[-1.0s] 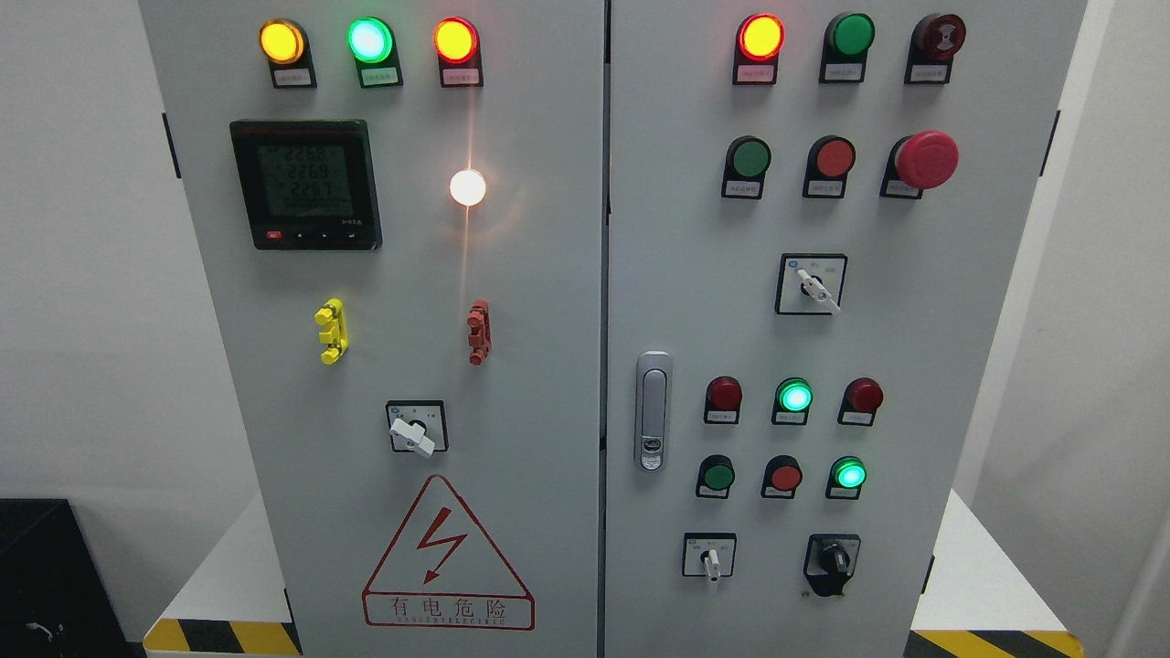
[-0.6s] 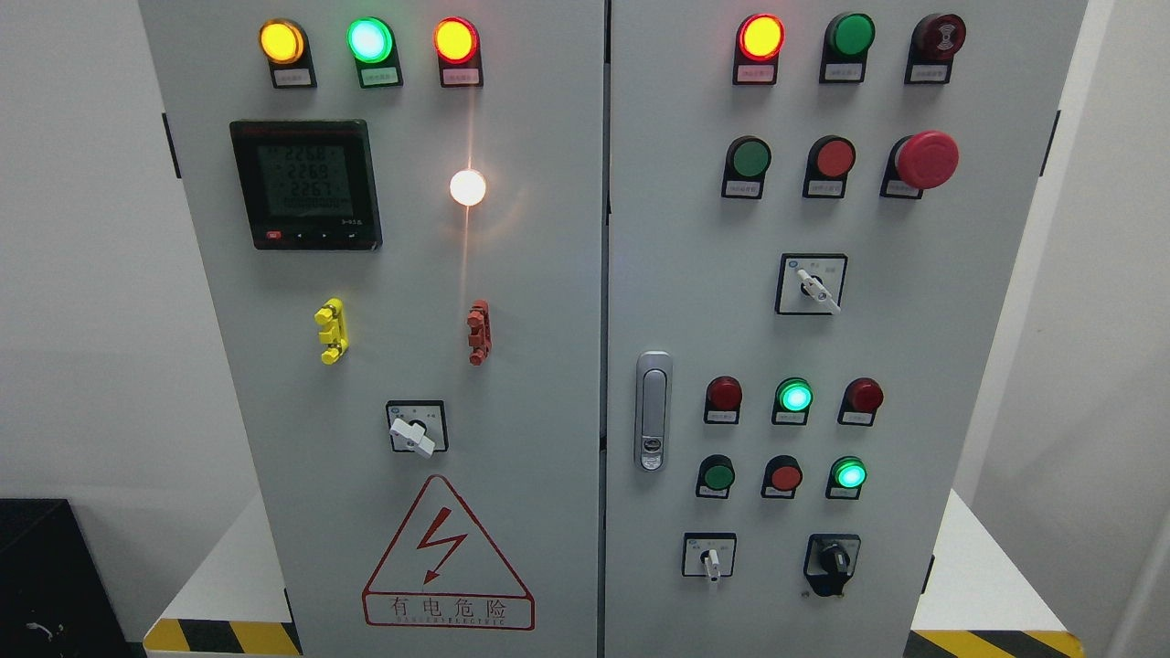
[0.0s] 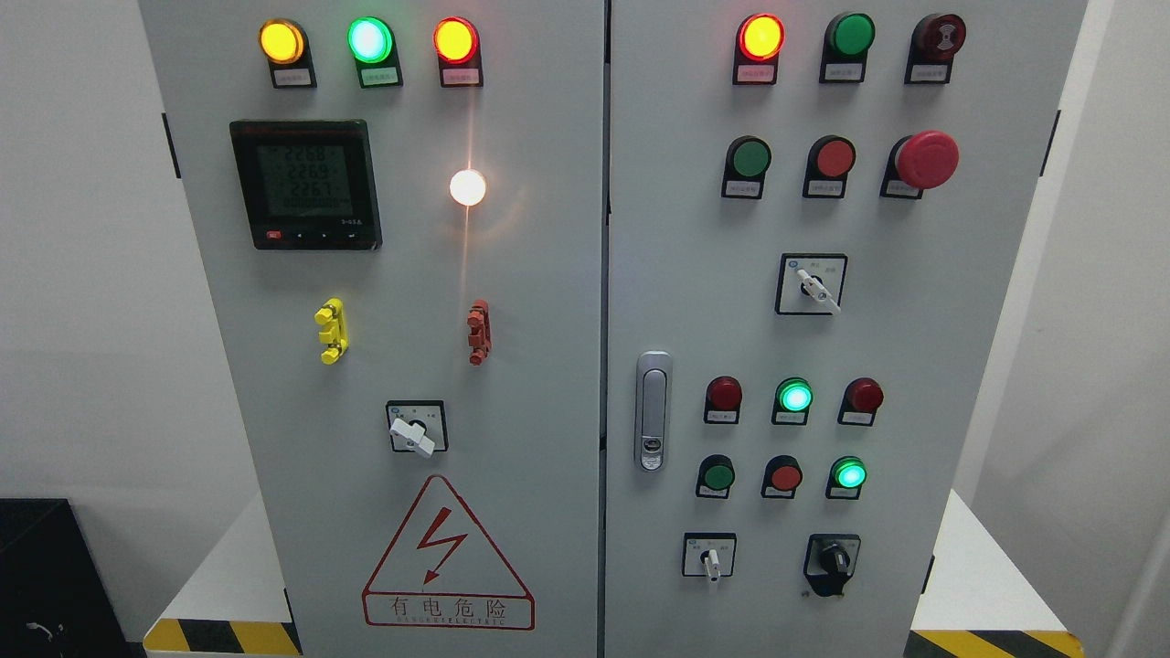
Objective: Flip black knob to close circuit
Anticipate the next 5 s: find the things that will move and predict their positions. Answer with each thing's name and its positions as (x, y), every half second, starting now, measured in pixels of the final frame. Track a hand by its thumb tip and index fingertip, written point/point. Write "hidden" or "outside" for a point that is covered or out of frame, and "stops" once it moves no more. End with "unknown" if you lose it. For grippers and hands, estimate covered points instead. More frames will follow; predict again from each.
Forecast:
right robot hand: outside outside outside outside outside outside outside outside outside (790, 625)/(858, 653) (798, 599)/(863, 643)

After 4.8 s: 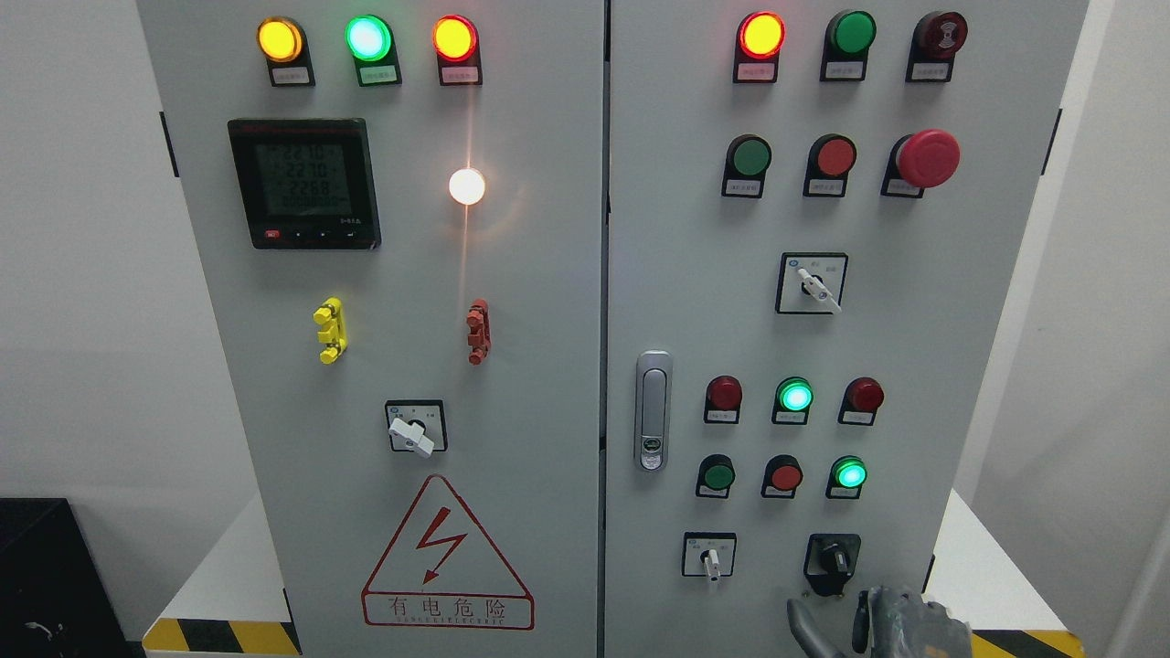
right robot hand: (793, 603)/(859, 647) (805, 591)/(870, 637) (815, 585)/(880, 630) (824, 584)/(891, 630) (831, 585)/(899, 630) (839, 587)/(904, 629) (845, 589)/(909, 629) (841, 586)/(906, 628) (825, 583)/(891, 629) (800, 597)/(862, 641) outside

